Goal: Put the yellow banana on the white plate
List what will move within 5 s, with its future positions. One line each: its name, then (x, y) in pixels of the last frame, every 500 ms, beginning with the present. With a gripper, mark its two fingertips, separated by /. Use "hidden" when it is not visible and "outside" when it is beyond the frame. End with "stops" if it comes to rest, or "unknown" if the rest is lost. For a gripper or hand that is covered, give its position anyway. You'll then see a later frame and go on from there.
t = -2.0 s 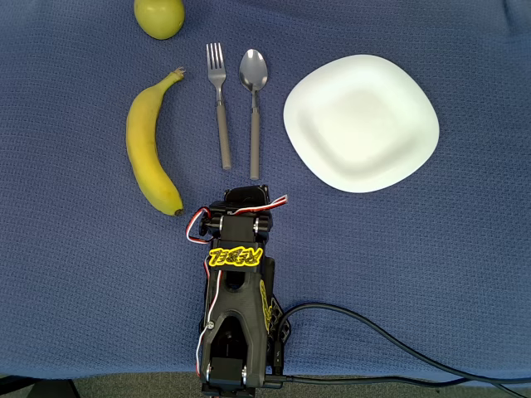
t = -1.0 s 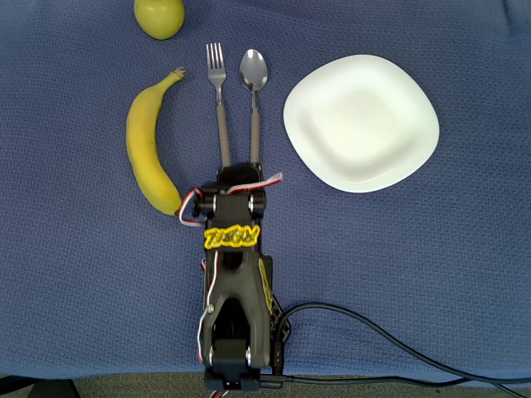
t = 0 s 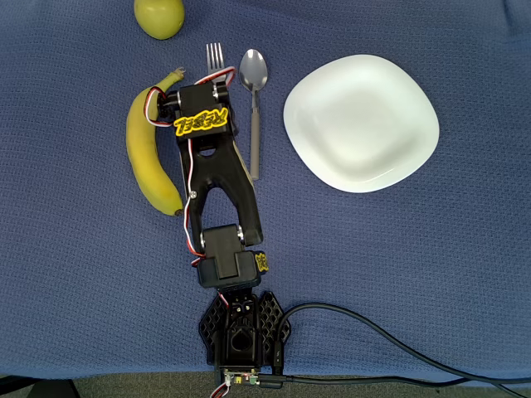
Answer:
yellow banana: (146, 142) (146, 142) (146, 142) (146, 142) (146, 142) (146, 142) (146, 142) (146, 142) (152, 142) (162, 141) (191, 121)
black robot gripper: (207, 126)/(213, 130) (194, 129)/(202, 130) (181, 128)/(197, 126) (137, 141)/(176, 132) (109, 160)/(169, 142) (113, 174)/(170, 151) (117, 173)/(172, 150) (125, 175)/(174, 151) (135, 172)/(175, 152) (146, 164)/(175, 150) (171, 144)/(201, 137)

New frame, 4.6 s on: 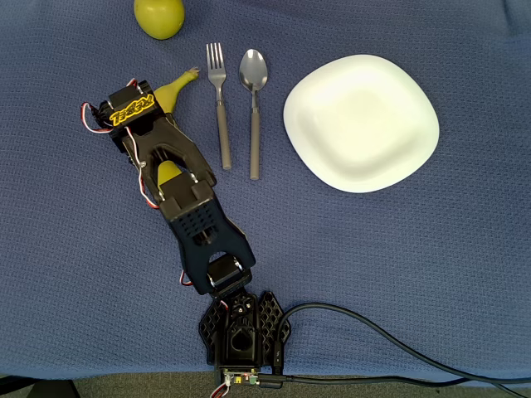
yellow banana: (163, 141) (197, 115) (231, 90) (275, 72) (338, 82) (380, 91) (397, 101) (396, 113) (389, 115) (385, 117) (385, 117)
black robot gripper: (148, 163)/(175, 150) (177, 139)/(208, 134) (207, 115)/(240, 119) (246, 97)/(279, 109) (299, 93)/(325, 116) (341, 92)/(362, 118) (361, 100)/(378, 126) (363, 108)/(383, 135) (359, 99)/(385, 135) (343, 92)/(374, 125) (298, 109)/(324, 133)

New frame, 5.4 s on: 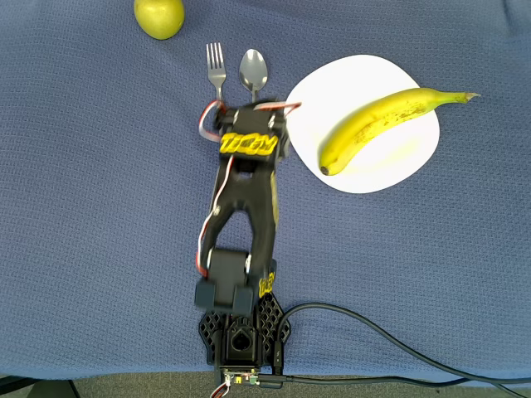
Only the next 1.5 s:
black robot gripper: (251, 134)/(268, 153) (237, 182)/(242, 192) (236, 199)/(236, 206) (233, 201)/(234, 208)

